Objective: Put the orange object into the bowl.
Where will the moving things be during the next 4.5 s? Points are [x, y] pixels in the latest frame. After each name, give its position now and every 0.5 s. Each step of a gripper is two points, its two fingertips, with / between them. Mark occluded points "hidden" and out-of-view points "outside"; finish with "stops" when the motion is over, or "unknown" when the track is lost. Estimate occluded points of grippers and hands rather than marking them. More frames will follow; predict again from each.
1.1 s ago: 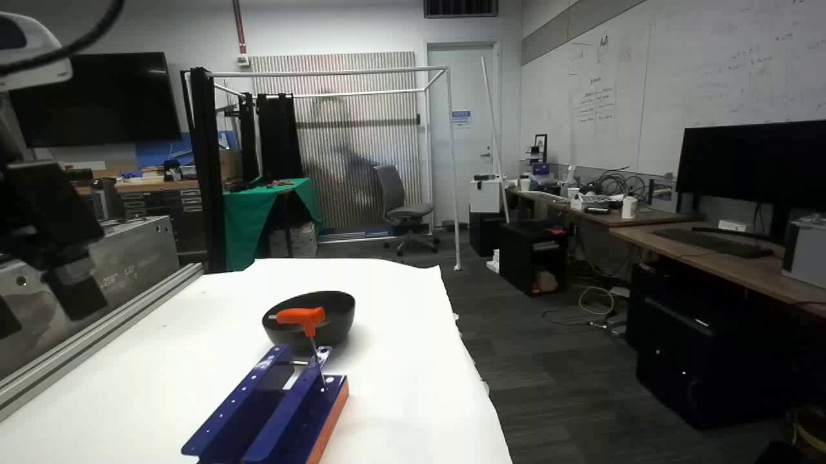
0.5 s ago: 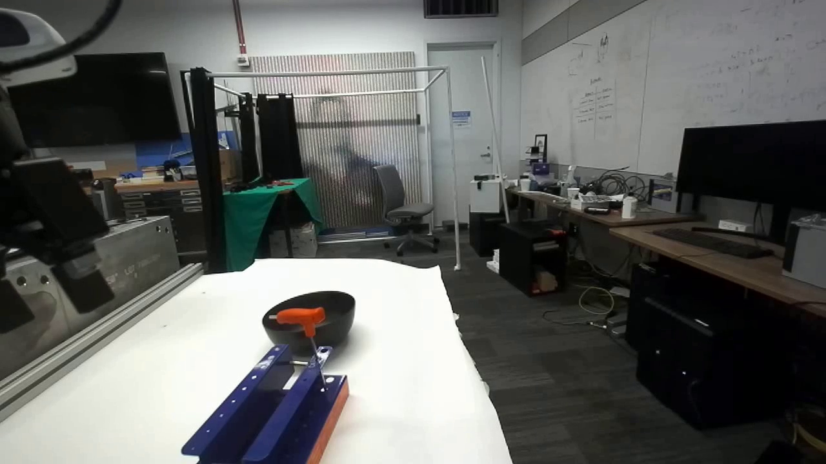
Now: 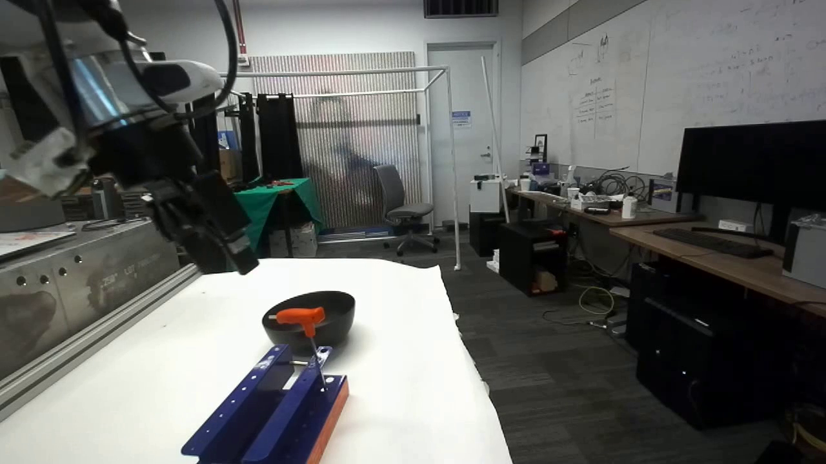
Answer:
orange T-handle hex key: [305, 330] [305, 330] [308, 329] [318, 314] [293, 263] [270, 224] [267, 260] [270, 281] [279, 309] [285, 318]
blue metal tool rack: [275, 415] [275, 415] [277, 415] [295, 406] stops
gripper: [250, 269]/[213, 268] [289, 298]/[277, 283] [293, 322]/[291, 309] [296, 315]/[296, 311] [265, 268]/[265, 265] [244, 223]/[241, 224] [248, 267]/[243, 269] [255, 289]/[250, 291] [269, 308]/[261, 313] [271, 319]/[256, 329]

